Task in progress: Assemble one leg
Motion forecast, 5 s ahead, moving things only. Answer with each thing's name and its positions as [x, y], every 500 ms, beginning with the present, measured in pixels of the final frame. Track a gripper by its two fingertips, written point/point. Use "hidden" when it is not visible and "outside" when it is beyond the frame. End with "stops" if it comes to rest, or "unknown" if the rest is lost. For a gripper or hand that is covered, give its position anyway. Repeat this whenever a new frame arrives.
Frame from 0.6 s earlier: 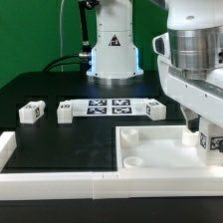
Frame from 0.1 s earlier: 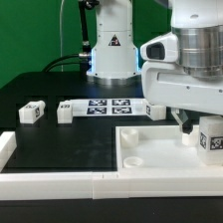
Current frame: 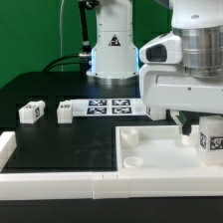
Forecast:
gripper: [193, 135]/outside [196, 145]/outside [204, 143]/outside [202, 142]/outside [206, 140]/[221, 148] [211, 139]/[220, 149] [202, 133]/outside [199, 139]/outside [196, 146]/outside [201, 147]/outside [204, 144]/[221, 139]

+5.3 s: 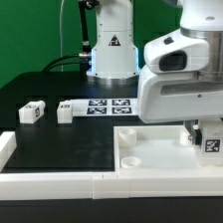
white table leg with tags: [210, 144] [211, 143] [211, 143] [211, 143] [211, 143] [211, 143] [211, 143] [211, 143] [202, 141] [191, 140] [193, 142]
white square tabletop: [167, 153] [167, 153] [168, 153] [169, 153] [169, 153] [169, 153] [168, 152] [167, 151] [161, 146] [155, 145] [156, 148]
gripper: [201, 143]/[221, 142] [205, 139]/outside [202, 136]/outside [191, 138]/outside [194, 146]/outside [196, 150]/outside [204, 147]/[219, 142] [204, 144]/outside [188, 140]/[206, 146] [174, 136]/[209, 151] [172, 136]/[212, 152]

